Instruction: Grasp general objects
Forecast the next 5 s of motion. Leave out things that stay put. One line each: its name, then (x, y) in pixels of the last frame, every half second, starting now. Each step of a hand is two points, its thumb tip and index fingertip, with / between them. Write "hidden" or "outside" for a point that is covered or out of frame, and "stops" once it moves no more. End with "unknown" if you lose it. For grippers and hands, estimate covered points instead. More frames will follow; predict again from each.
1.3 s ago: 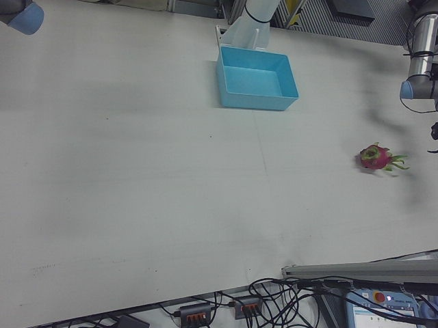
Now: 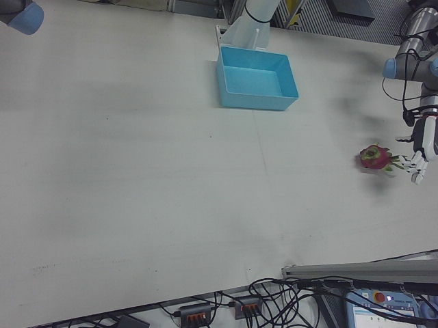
pink dragon fruit: (377, 158) (377, 158) (376, 157) (375, 157) (374, 157) (374, 155) (374, 150) (365, 136) (353, 119) (309, 82) (274, 52)
five-fingered robot hand: (396, 139)/(400, 158) (385, 140)/(384, 158) (379, 141)/(376, 159) (374, 142)/(369, 160) (370, 142)/(363, 160) (373, 141)/(364, 156) (373, 135)/(367, 152) (367, 122)/(359, 136) (357, 108)/(346, 116) (315, 70)/(302, 73) (282, 39)/(265, 38)

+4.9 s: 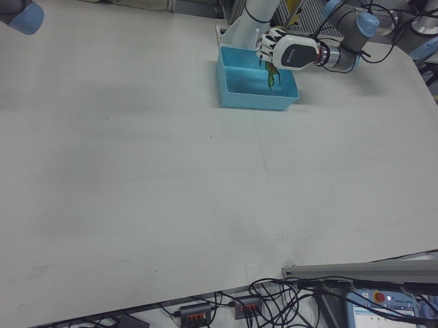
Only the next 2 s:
pink dragon fruit: (274, 52) (274, 52) (251, 59) (245, 65) (253, 69)
five-fingered robot hand: (281, 40)/(266, 39) (282, 38)/(263, 35) (282, 36)/(255, 29) (309, 69)/(288, 68) (349, 118)/(340, 129)

